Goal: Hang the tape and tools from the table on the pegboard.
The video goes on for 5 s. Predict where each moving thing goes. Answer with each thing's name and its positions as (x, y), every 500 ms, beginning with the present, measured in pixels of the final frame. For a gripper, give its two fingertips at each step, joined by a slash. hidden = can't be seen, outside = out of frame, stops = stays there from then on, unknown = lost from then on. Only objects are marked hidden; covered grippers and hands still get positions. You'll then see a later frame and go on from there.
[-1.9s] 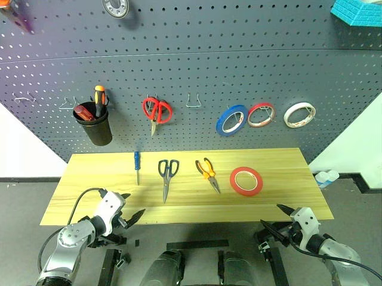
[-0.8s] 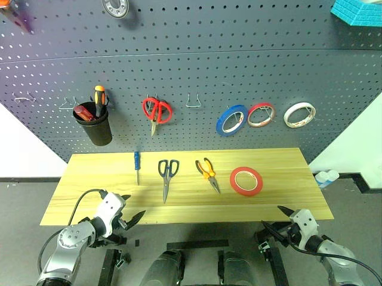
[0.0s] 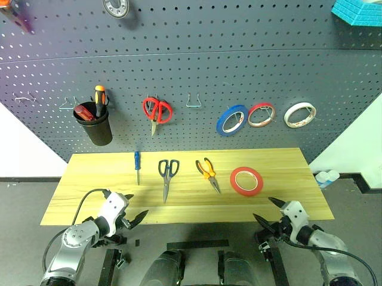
wide red tape roll: (246, 181) (246, 179) (247, 175) (248, 173) (247, 173) (248, 172) (258, 164) (265, 152) (273, 135) (274, 116) (270, 115)
orange-handled pliers: (208, 174) (208, 171) (208, 168) (208, 165) (208, 164) (209, 164) (208, 164) (208, 164) (205, 164) stops
blue-handled scissors: (168, 176) (167, 174) (166, 171) (166, 168) (166, 167) (166, 167) (166, 167) (166, 167) (164, 168) stops
blue screwdriver: (137, 166) (136, 164) (135, 160) (134, 157) (134, 156) (134, 156) (133, 156) (134, 156) (131, 157) stops
left gripper: (134, 195)/(149, 210) (145, 195)/(158, 211) (156, 196)/(170, 214) (164, 197)/(177, 217) (167, 196)/(180, 217) (167, 194)/(180, 215) (167, 185)/(181, 204) (174, 166)/(188, 185) (183, 157)/(196, 179) (191, 150)/(205, 172) (194, 145)/(209, 167)
right gripper: (268, 198)/(252, 213) (249, 180)/(238, 199) (243, 177)/(234, 196) (244, 177)/(236, 195) (242, 179)/(239, 188) (245, 181)/(243, 188) (249, 173)/(246, 180) (253, 160)/(248, 167) (258, 144)/(252, 151) (261, 126)/(255, 133) (258, 125)/(252, 132)

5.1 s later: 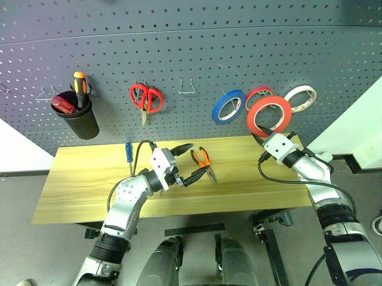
wide red tape roll: (269, 116) (264, 108) (260, 107) (261, 107) (258, 106) (256, 103) (254, 102) stops
orange-handled pliers: (204, 164) (204, 164) (201, 164) (202, 163) (199, 163) stops
blue-handled scissors: (162, 169) (162, 169) (160, 169) (160, 169) (158, 168) (155, 168) stops
blue screwdriver: (129, 159) (130, 159) (128, 160) (128, 160) (125, 160) (122, 161) (119, 161) stops
left gripper: (194, 144)/(209, 166) (192, 144)/(209, 164) (171, 153)/(186, 170) (155, 165)/(169, 181) (146, 170)/(160, 185) (147, 171)/(161, 186) (148, 172)/(162, 187) (148, 172)/(163, 188) stops
right gripper: (257, 126)/(251, 133) (264, 127)/(246, 148) (242, 155)/(229, 176) (218, 158)/(207, 174) (202, 158)/(191, 172) (197, 154)/(190, 165) (195, 154)/(190, 163) (196, 156)/(191, 164) (196, 156)/(192, 164) stops

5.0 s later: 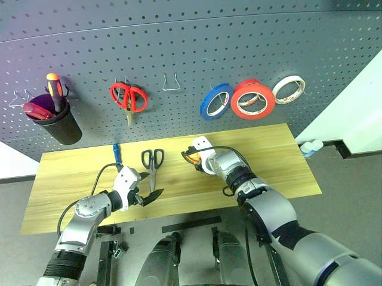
wide red tape roll: (253, 101) (252, 101) (252, 101) (254, 101) (254, 101) (254, 101) (253, 101) (249, 104) (245, 106) (242, 107) (240, 108)
orange-handled pliers: (198, 161) (205, 180) (208, 186) (207, 184) (207, 184) (202, 163) (185, 99) (180, 63) (176, 43) (173, 46) (173, 60)
left gripper: (150, 173)/(164, 189) (152, 172)/(166, 187) (152, 170)/(167, 185) (153, 169)/(167, 184) (153, 169)/(168, 183) (140, 159)/(155, 174) (144, 150)/(159, 167) (137, 130)/(156, 145) (128, 109)/(150, 123) (122, 107)/(145, 120) (118, 111)/(141, 122)
right gripper: (198, 158)/(195, 166) (206, 178)/(202, 186) (207, 182)/(202, 189) (205, 180)/(200, 188) (205, 181)/(201, 188) (204, 162)/(196, 169) (194, 101)/(177, 108) (189, 64)/(169, 68) (185, 42)/(163, 45) (182, 44)/(162, 46) (181, 57)/(162, 58)

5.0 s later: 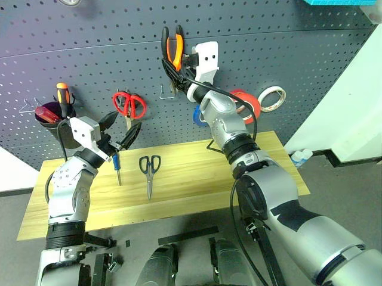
orange-handled pliers: (173, 60) (167, 54) (163, 47) (166, 50) (169, 55) (168, 65) (166, 76) (164, 87) (164, 87) (168, 87) (172, 87)
left gripper: (118, 111)/(141, 122) (124, 118)/(146, 130) (126, 125)/(147, 137) (128, 127)/(148, 139) (125, 126)/(145, 138) (124, 128)/(145, 140) (124, 127)/(145, 140) (124, 126)/(145, 139) (123, 128)/(144, 139) (125, 143)/(147, 152) (129, 163)/(148, 170)
right gripper: (181, 57)/(162, 58) (176, 51)/(156, 54) (173, 45)/(151, 47) (175, 48)/(154, 51) (178, 53)/(158, 55) (177, 56)/(156, 61) (176, 60)/(152, 68) (174, 60)/(149, 71) (178, 56)/(151, 76) (187, 104)/(171, 135) (194, 153)/(189, 182)

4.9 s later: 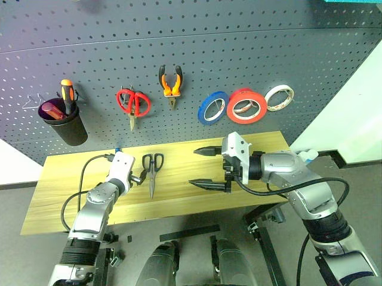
wide red tape roll: (247, 107) (249, 108) (251, 108) (250, 108) (250, 108) (250, 108) (251, 107) (252, 107) (259, 109) stops
orange-handled pliers: (171, 87) (175, 87) (177, 87) (176, 86) (176, 86) (176, 86) (177, 85) (178, 85) (185, 84) stops
blue-handled scissors: (153, 171) (154, 171) (155, 170) (155, 170) (155, 170) (154, 169) (153, 168) (141, 166) (138, 145) (126, 119) (120, 108)
blue screwdriver: (120, 164) (122, 163) (123, 163) (122, 163) (122, 163) (122, 162) (122, 162) hidden (128, 159) stops
left gripper: (127, 162)/(146, 169) (139, 166)/(157, 172) (145, 168)/(161, 174) (146, 169)/(162, 172) (150, 170)/(159, 171) (150, 170)/(158, 171) (150, 170)/(157, 171) (137, 169)/(143, 171) (134, 151)/(142, 155) (124, 126)/(134, 130) (119, 116)/(129, 119)
right gripper: (193, 152)/(189, 181) (194, 159)/(189, 186) (196, 163)/(190, 189) (197, 164)/(190, 190) (207, 169)/(201, 194) (217, 169)/(211, 194) (227, 166)/(221, 191) (225, 167)/(222, 194) (226, 155)/(221, 184) (234, 127)/(226, 159) (235, 116)/(228, 149)

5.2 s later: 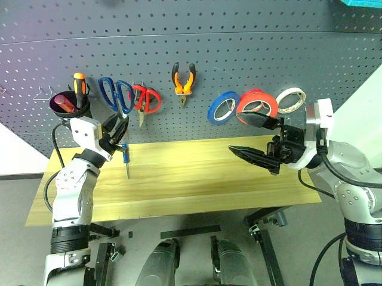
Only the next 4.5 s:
wide red tape roll: (257, 109) (257, 109) (255, 110) (252, 110) (251, 110) (251, 110) (252, 108) (254, 104) (256, 100) (252, 97)
orange-handled pliers: (183, 85) (183, 85) (183, 86) (180, 87) (179, 88) (179, 88) (178, 86) (178, 80) (178, 75) (171, 73)
blue-handled scissors: (119, 106) (126, 111) (134, 112) (138, 110) (133, 111) (130, 111) (130, 109) (129, 106) (128, 102) (119, 101)
left gripper: (118, 113)/(128, 116) (124, 119)/(134, 122) (129, 122)/(139, 125) (124, 129)/(139, 132) (113, 148)/(134, 152) (109, 160)/(130, 165) (112, 158)/(134, 160) (112, 157)/(132, 159) (112, 156)/(131, 159) (116, 155)/(127, 157)
right gripper: (235, 114)/(229, 147) (235, 117)/(227, 149) (234, 117)/(226, 150) (234, 119)/(226, 152) (229, 125)/(222, 159) (222, 137)/(217, 170) (221, 146)/(216, 177) (225, 152)/(218, 183) (228, 159)/(220, 189) (230, 160)/(221, 191)

